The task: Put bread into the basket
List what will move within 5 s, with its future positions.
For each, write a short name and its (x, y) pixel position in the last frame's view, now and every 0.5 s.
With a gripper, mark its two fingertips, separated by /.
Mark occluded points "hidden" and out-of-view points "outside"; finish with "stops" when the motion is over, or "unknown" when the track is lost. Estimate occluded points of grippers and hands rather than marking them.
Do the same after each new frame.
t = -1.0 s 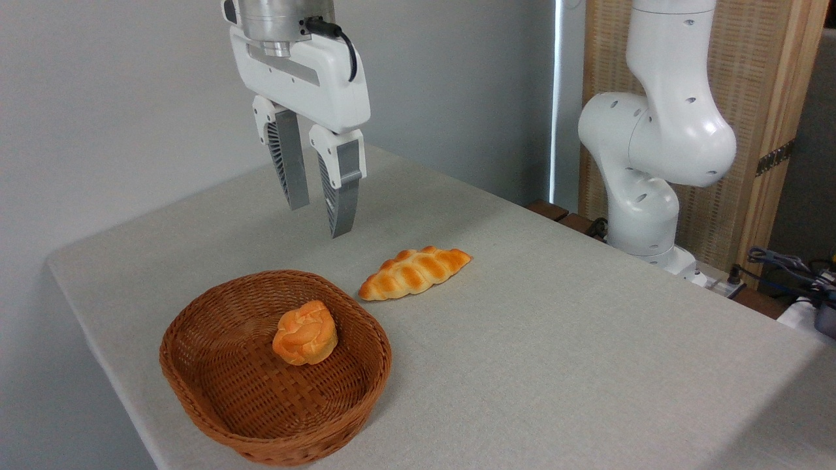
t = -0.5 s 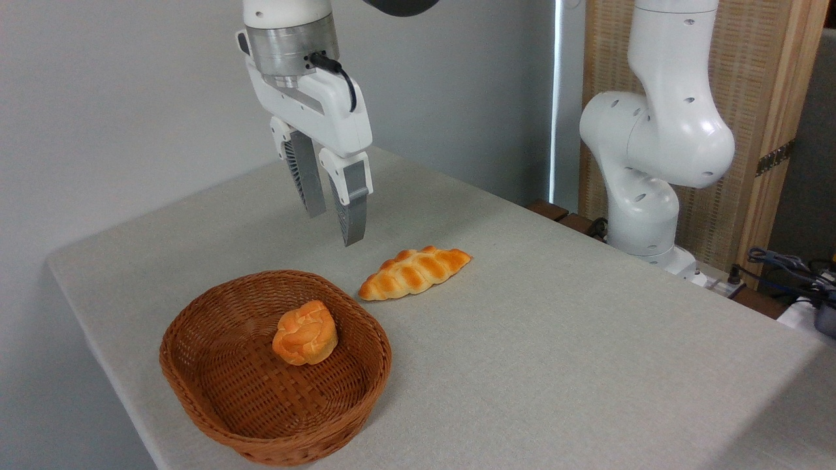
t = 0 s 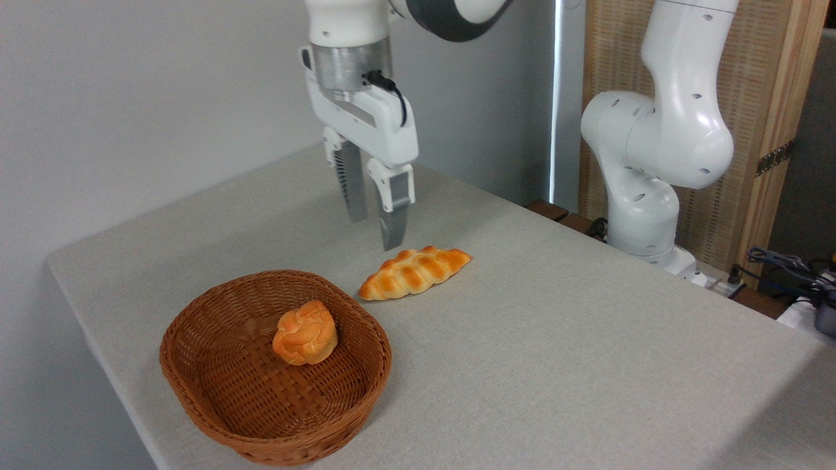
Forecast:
long golden croissant bread: (414, 273) (414, 273) (414, 273) (414, 273) (414, 273) (413, 272) (411, 270) (382, 251) (350, 266) (318, 305) (286, 343)
robot gripper: (358, 221)/(393, 248) (400, 238)/(428, 265) (405, 247)/(430, 274) (406, 252)/(428, 277) (406, 255)/(430, 279) (406, 257)/(426, 279) (409, 261)/(422, 273) (379, 241)/(392, 252) (346, 252)/(363, 268) (311, 285)/(335, 308) (276, 317)/(307, 347)

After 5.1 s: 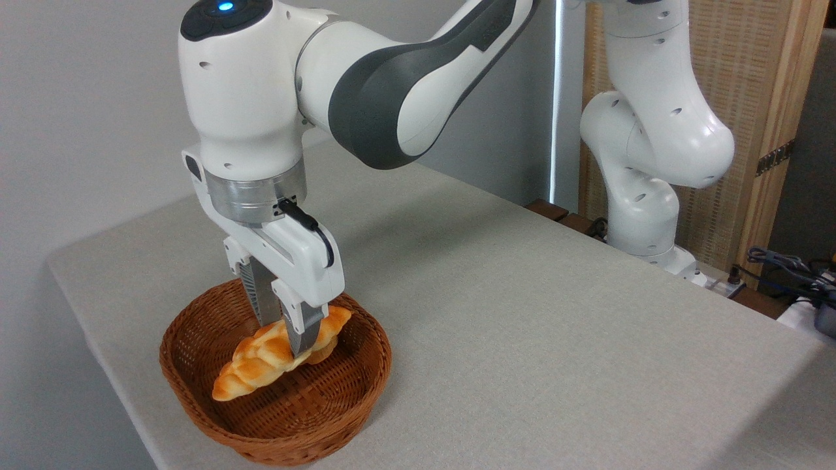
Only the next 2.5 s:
long golden croissant bread: (280, 351) (302, 384) (307, 390) stops
robot gripper: (269, 324)/(302, 355) (260, 316)/(296, 350) (277, 248)/(320, 284) (306, 207)/(352, 239) (307, 222)/(356, 252) (308, 225)/(358, 251)

